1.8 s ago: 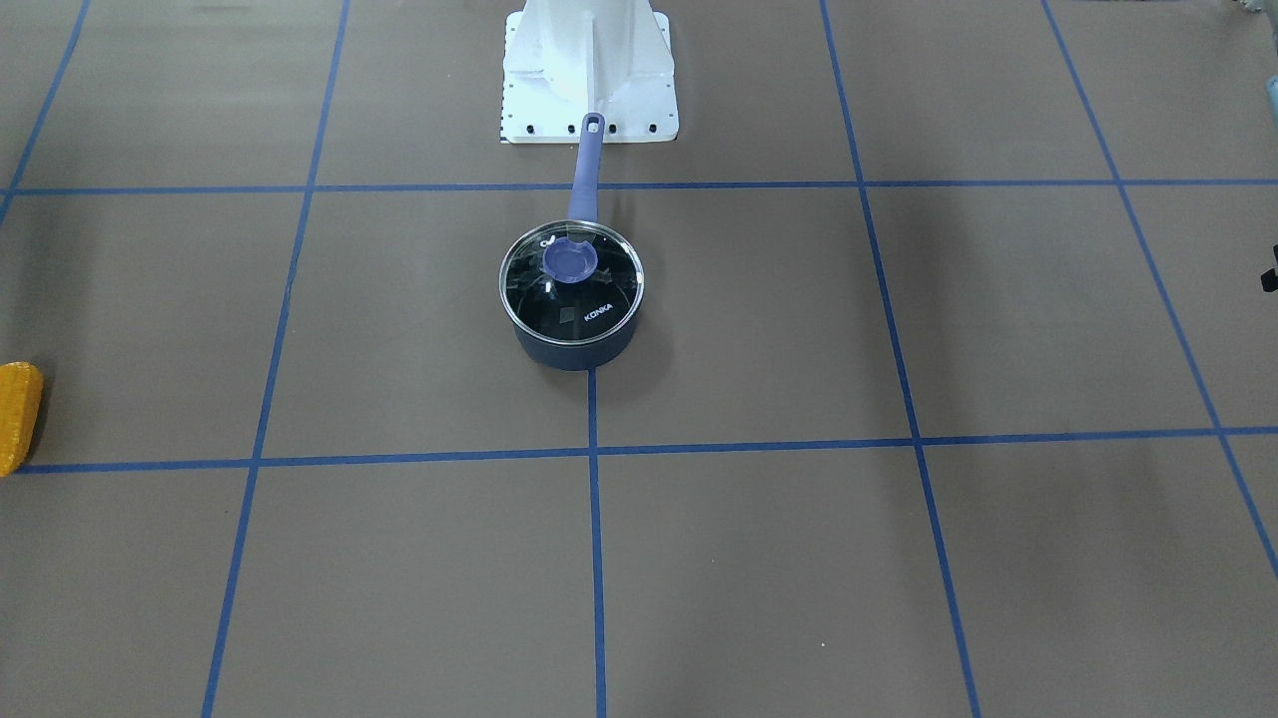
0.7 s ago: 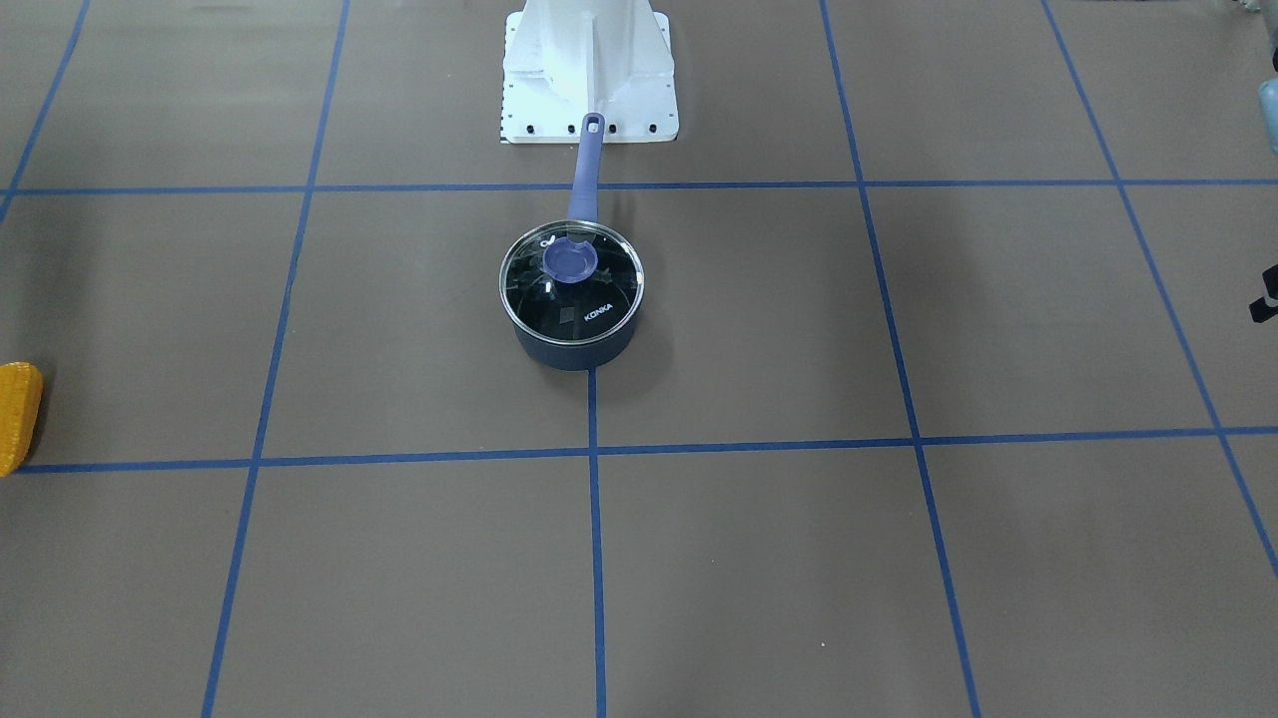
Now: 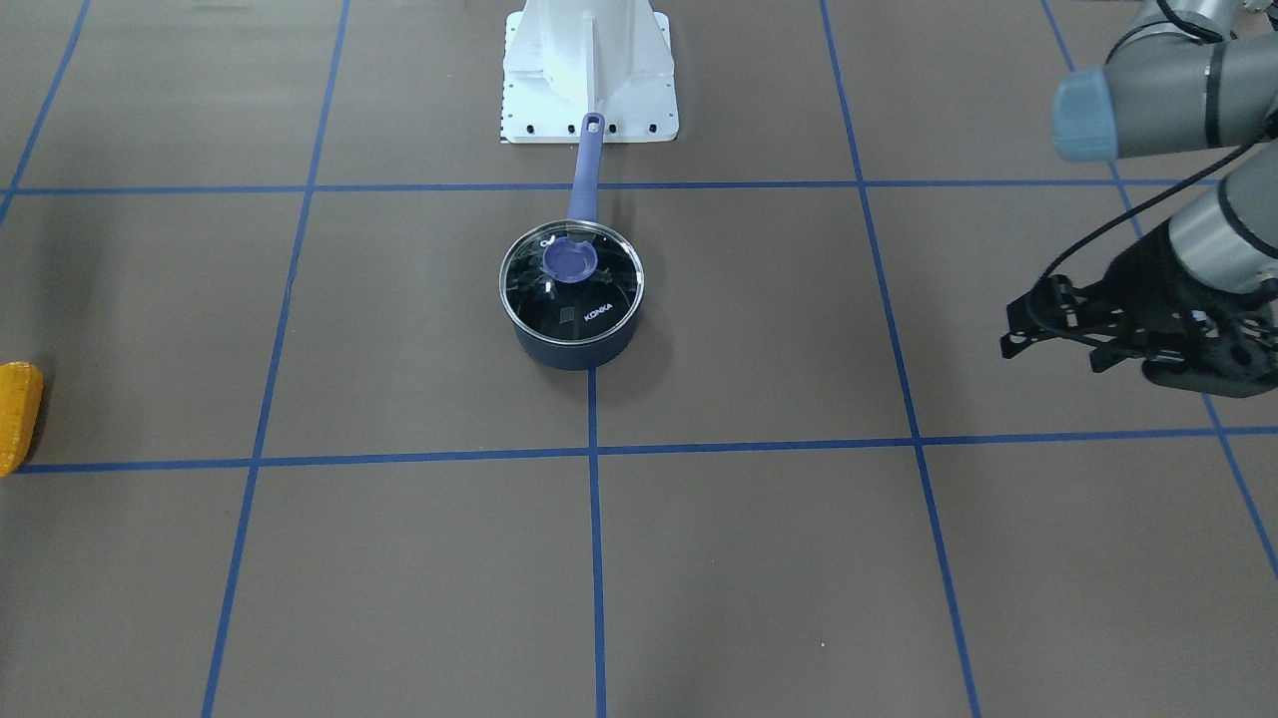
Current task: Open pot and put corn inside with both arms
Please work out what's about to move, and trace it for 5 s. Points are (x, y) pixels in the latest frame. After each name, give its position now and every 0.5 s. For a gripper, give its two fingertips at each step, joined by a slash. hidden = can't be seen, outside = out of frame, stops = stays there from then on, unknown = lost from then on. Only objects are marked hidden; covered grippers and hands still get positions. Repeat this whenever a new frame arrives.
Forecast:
yellow corn cob: (14, 417) (14, 417) (14, 417) (14, 417) (12, 419) (8, 423) (15, 431) (42, 453) (73, 451) (96, 451) (96, 451)
robot's left gripper: (1100, 364)/(1018, 349) (923, 323)/(838, 316) (796, 274)/(709, 273) (736, 237)/(649, 238) (723, 230)/(636, 230) (723, 229)/(636, 230) (720, 228)/(634, 229) (677, 221)/(595, 221) (643, 253)/(565, 248) (623, 255)/(547, 250) (611, 270)/(538, 264)
robot's right gripper: outside outside (8, 397)/outside (30, 410)/outside (56, 396)/outside (42, 392)/outside (47, 399)/(11, 409) (83, 421)/(44, 434) (127, 411)/(88, 425) stops

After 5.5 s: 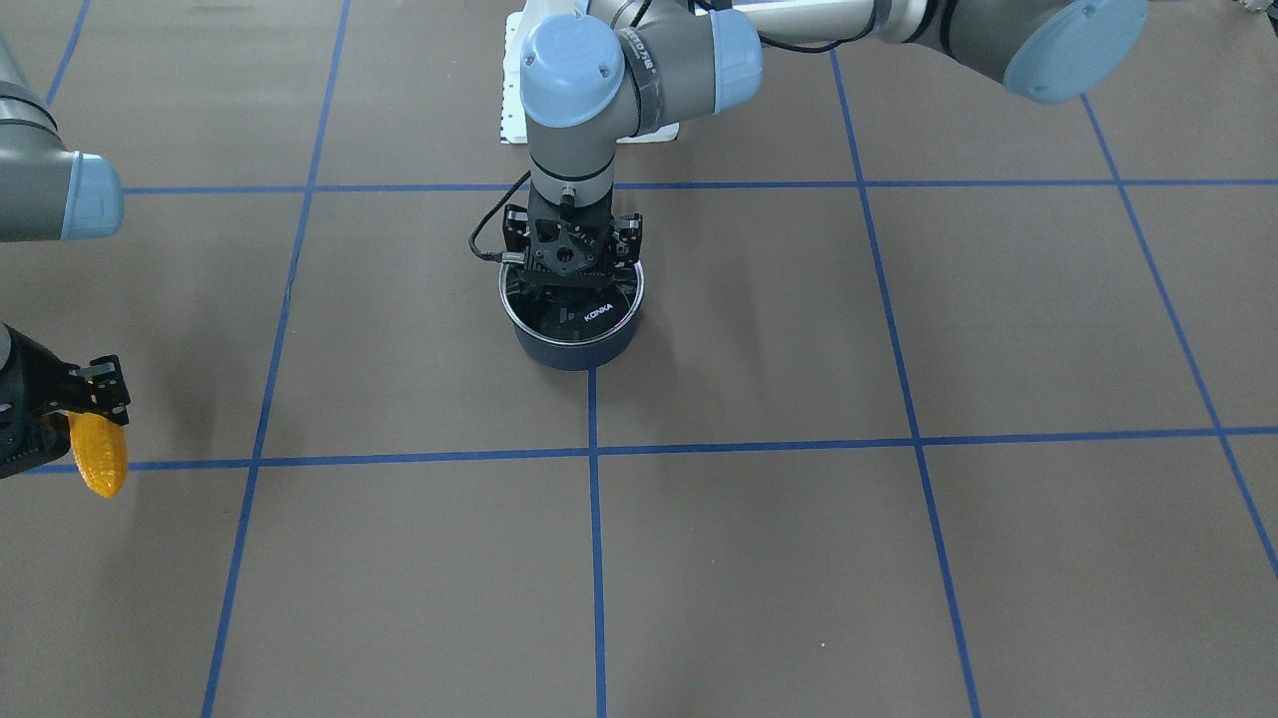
glass lid with blue knob: (571, 281) (571, 281) (572, 282) (589, 289) (664, 319) (739, 349) (751, 353) (784, 355) (881, 356) (918, 365) (954, 375)
yellow corn cob: (96, 451) (98, 448) (115, 442) (185, 415) (351, 342) (518, 269) (558, 284) (585, 298) stops
robot's left gripper: (610, 272)/(543, 266) (604, 270)/(548, 265) (598, 266)/(547, 263) (608, 269)/(555, 265) (681, 298)/(625, 291) (773, 332)/(716, 323) (788, 337)/(731, 328) (803, 340)/(746, 329) (923, 344)/(869, 329) (991, 351)/(940, 334) (1013, 374)/(963, 357)
robot's right gripper: (130, 409)/(91, 423) (131, 409)/(92, 423) (135, 408)/(97, 422) (202, 383)/(165, 399) (388, 310)/(356, 327) (529, 238)/(501, 257) (563, 225)/(537, 245) (578, 210)/(521, 256) (565, 225)/(505, 271) (548, 237)/(487, 282) (539, 243)/(477, 287)

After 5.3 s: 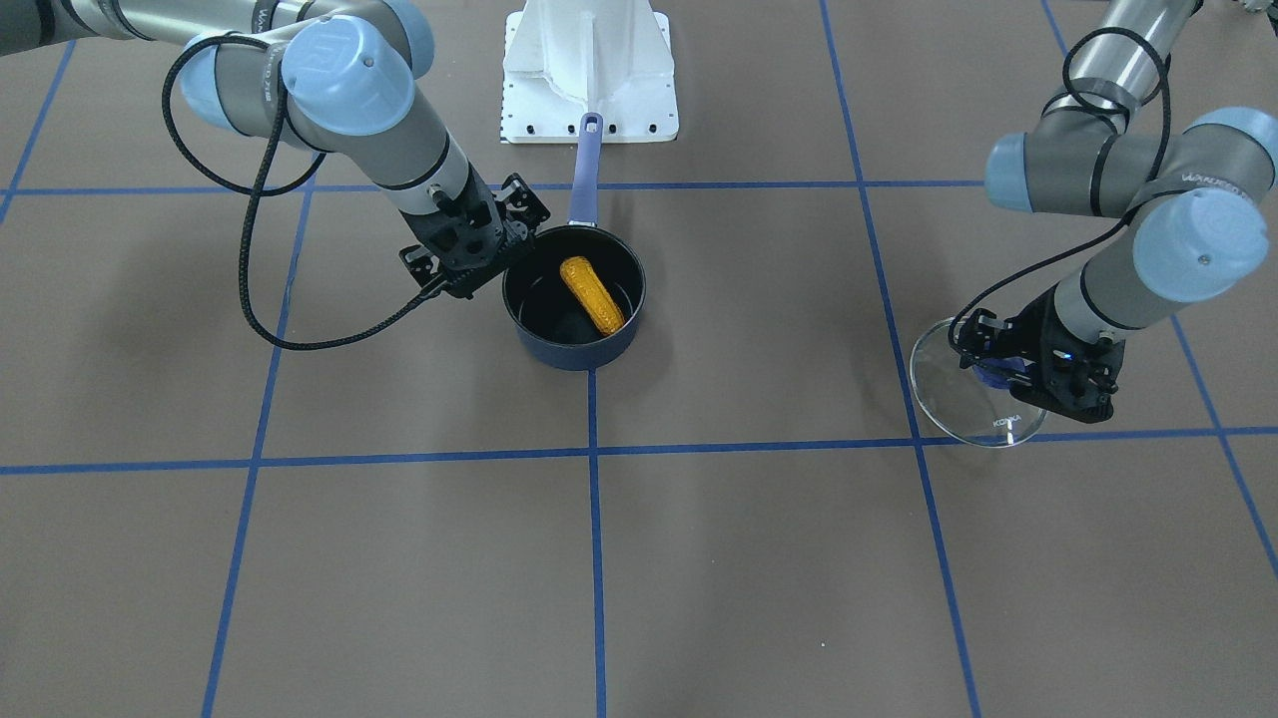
robot's left gripper: (1016, 381)/(968, 364) (1022, 379)/(975, 364) (1034, 379)/(969, 358) (1081, 384)/(1009, 363) (1272, 390)/(1189, 376) outside/(1260, 318) outside/(1255, 294) stops
robot's right gripper: (535, 245)/(472, 289) (533, 247)/(470, 290) (530, 250)/(467, 293) (498, 277)/(429, 318) (467, 300)/(393, 338) (451, 314)/(374, 351) (424, 328)/(343, 362) (154, 369)/(41, 394) outside outside outside

